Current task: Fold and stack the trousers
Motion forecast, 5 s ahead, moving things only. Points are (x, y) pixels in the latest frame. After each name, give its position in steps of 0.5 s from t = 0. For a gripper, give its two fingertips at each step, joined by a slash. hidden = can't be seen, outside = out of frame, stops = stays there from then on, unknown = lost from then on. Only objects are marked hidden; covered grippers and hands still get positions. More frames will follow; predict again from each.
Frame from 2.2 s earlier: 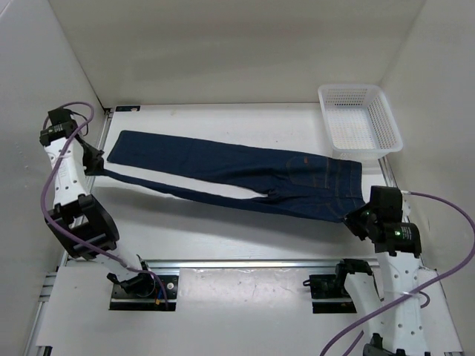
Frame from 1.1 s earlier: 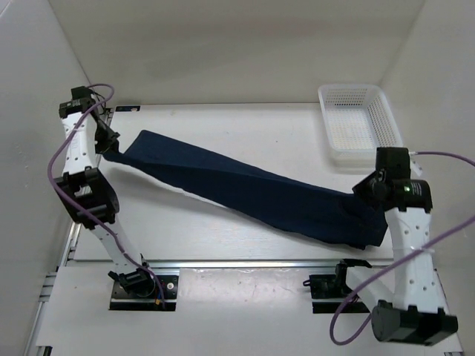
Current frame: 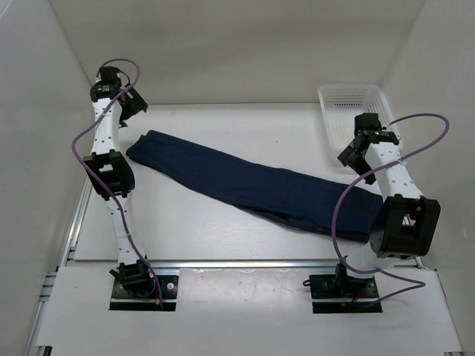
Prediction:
robot's left gripper: (127, 125)/(143, 112) (130, 151)/(131, 150) (140, 140)/(149, 134) (156, 141)/(164, 136) (156, 143)/(162, 140) (156, 144)/(156, 144) (150, 133)/(150, 133) (148, 137)/(160, 129) (125, 165)/(131, 160) (140, 169)/(147, 163) (136, 168)/(143, 162)
robot's right gripper: (348, 166)/(367, 181) (355, 176)/(358, 179) (350, 181)/(354, 184) (347, 182)/(351, 185) (347, 182)/(351, 185) (347, 183)/(351, 185) (347, 183)/(351, 185) (347, 182)/(352, 185) (350, 179)/(355, 182) (352, 181)/(357, 184) (353, 182)/(358, 185)

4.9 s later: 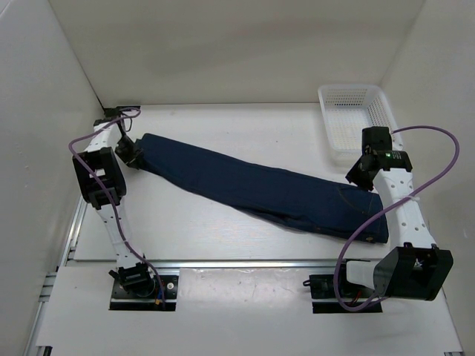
dark blue jeans: (263, 191) (263, 191) (263, 191) (261, 190) (254, 188) (256, 182) (264, 157) (252, 190) (258, 197) stops
robot's left gripper: (138, 168)/(142, 165) (137, 167)/(145, 160) (143, 161)/(143, 161) (132, 133)/(132, 133) (128, 130)/(128, 130) (125, 132)/(125, 132) (128, 120)/(128, 120) (129, 169)/(129, 169) (108, 188)/(123, 173) (114, 186)/(126, 173) (123, 180)/(124, 179)
robot's right gripper: (353, 182)/(358, 185) (353, 182)/(358, 185) (353, 182)/(358, 185) (323, 213)/(334, 225) (316, 218)/(325, 233) (324, 224)/(324, 224) (372, 157)/(372, 157) (356, 219)/(356, 219) (356, 211)/(368, 230) (356, 184)/(370, 202) (355, 179)/(369, 197)

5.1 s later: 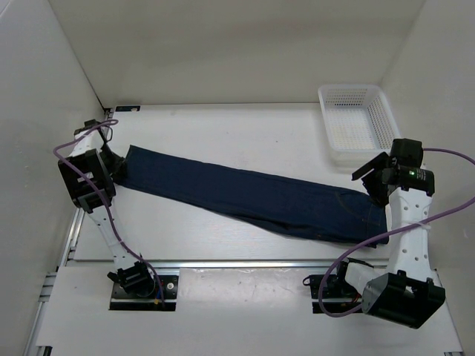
dark blue jeans: (260, 198) (258, 198) (257, 198) (255, 198) (252, 198) (258, 200) (266, 202) (271, 204) (275, 206) stops
robot's left gripper: (121, 181)/(125, 177) (109, 190)/(120, 178) (108, 192)/(121, 179) (117, 184)/(117, 184) (108, 163)/(109, 163) (148, 134)/(149, 133) (199, 151)/(200, 151) (221, 159)/(222, 159) (238, 193)/(262, 193) (240, 187)/(257, 191) (178, 177)/(193, 175)
robot's right gripper: (355, 179)/(369, 197) (353, 179)/(367, 196) (352, 178)/(365, 196) (352, 178)/(366, 195) (352, 177)/(366, 195) (349, 181)/(363, 198) (349, 181)/(362, 199) (348, 181)/(362, 198) (348, 182)/(361, 199) (346, 184)/(360, 201) (337, 191)/(352, 207)

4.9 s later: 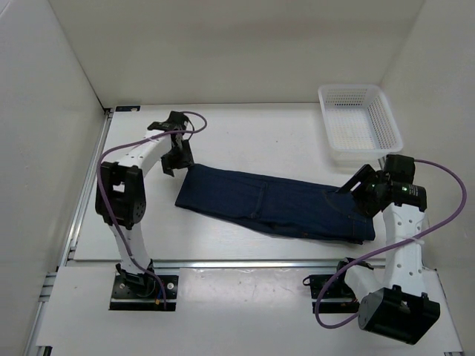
dark blue jeans: (275, 205) (274, 205) (270, 204) (212, 180) (224, 183) (238, 186) (253, 188) (257, 190) (258, 189) (265, 180) (283, 188)
robot's left gripper: (176, 176)/(190, 172) (179, 186)/(194, 183) (183, 182)/(183, 182) (150, 135)/(150, 135) (212, 147)/(212, 147) (242, 153)/(242, 153) (282, 158)/(289, 157) (238, 145)/(251, 142) (200, 165)/(213, 162) (197, 160)/(205, 159) (219, 172)/(225, 172)
robot's right gripper: (338, 191)/(353, 207) (337, 191)/(352, 206) (337, 190)/(351, 205) (332, 189)/(346, 204) (331, 190)/(345, 205) (331, 190)/(345, 205) (332, 190)/(346, 205) (313, 195)/(326, 205) (286, 198)/(291, 199) (294, 162)/(294, 162) (319, 181)/(319, 181)

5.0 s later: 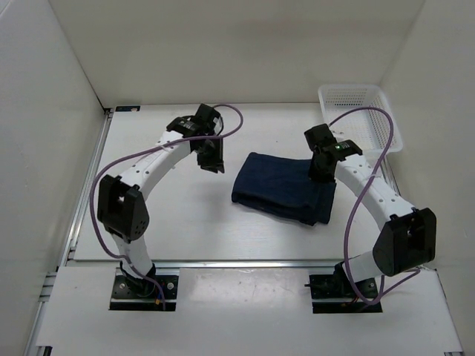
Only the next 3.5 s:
dark blue jeans: (283, 188) (288, 192) (288, 193) (272, 196) (270, 197) (267, 195) (245, 182) (238, 178)
robot's left gripper: (218, 171)/(224, 171) (236, 163)/(241, 163) (250, 189)/(250, 189) (231, 207)/(231, 207) (240, 189)/(240, 189) (234, 203)/(234, 203) (215, 163)/(215, 163) (171, 132)/(198, 125)
robot's right gripper: (319, 181)/(319, 181) (323, 196)/(343, 202) (332, 219)/(332, 219) (319, 199)/(319, 199) (310, 175)/(310, 175) (312, 199)/(312, 199) (277, 180)/(288, 184) (298, 140)/(324, 149)

